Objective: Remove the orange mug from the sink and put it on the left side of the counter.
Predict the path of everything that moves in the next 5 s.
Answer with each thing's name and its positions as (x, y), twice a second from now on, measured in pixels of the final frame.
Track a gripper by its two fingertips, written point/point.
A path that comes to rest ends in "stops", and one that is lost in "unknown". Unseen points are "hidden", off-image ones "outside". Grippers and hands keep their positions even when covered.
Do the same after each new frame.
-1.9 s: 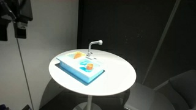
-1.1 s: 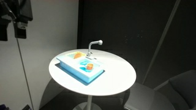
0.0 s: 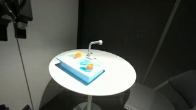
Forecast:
gripper: (19, 39)/(2, 41) (19, 39)/(2, 41) (19, 39)/(2, 41) (19, 39)/(2, 41) (19, 39)/(2, 41) (19, 39)/(2, 41) (23, 38)/(5, 40) (54, 28)/(36, 32) (79, 29)/(61, 32) (83, 31)/(66, 32) (82, 34)/(67, 32)

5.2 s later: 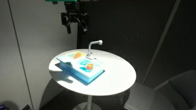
gripper: (84, 36)/(70, 34) (84, 39)/(73, 37) (87, 41)/(76, 38) (90, 43)/(79, 41) (97, 50)/(85, 47) (100, 57)/(89, 55) (99, 59)/(88, 58) (97, 55)/(87, 52) (89, 54)/(81, 50) (85, 56)/(78, 52) (85, 56)/(78, 52)

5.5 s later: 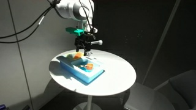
gripper: (85, 56)/(78, 52) (86, 57)/(78, 53) (88, 59)/(81, 55) (90, 60)/(83, 56) (92, 60)/(83, 57) (91, 63)/(82, 60) (91, 64)/(82, 61) (92, 65)/(83, 62) (91, 66)/(83, 63) (89, 66)/(84, 64) (87, 65)/(86, 64)

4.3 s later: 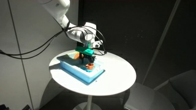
orange mug: (90, 67) (89, 66) (88, 65) (87, 64) (86, 62) (84, 60) (82, 58) (80, 56) (76, 55) (72, 56) (70, 57)
gripper: (90, 66)/(83, 64) (87, 65)/(85, 65) (87, 64)/(86, 64) (86, 63)/(85, 63) (85, 62)/(84, 62) (83, 59)/(82, 59) (81, 57)/(80, 57) (79, 55)/(78, 54) (75, 54)/(74, 54) (70, 56)/(69, 56) (68, 57)/(68, 57)

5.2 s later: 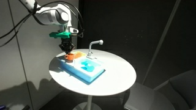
gripper: (69, 57)/(68, 56) (69, 55)/(68, 55) (67, 55)/(67, 55) (68, 55)/(66, 55) (71, 55)/(63, 54) (71, 53)/(62, 52) (70, 50)/(61, 49) (70, 47)/(62, 46) (69, 45)/(61, 43) (68, 43)/(62, 40) (72, 42)/(65, 39)

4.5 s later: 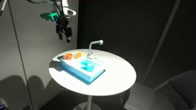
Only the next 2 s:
gripper: (68, 43)/(62, 40) (72, 42)/(66, 39) (75, 44)/(69, 40) stops

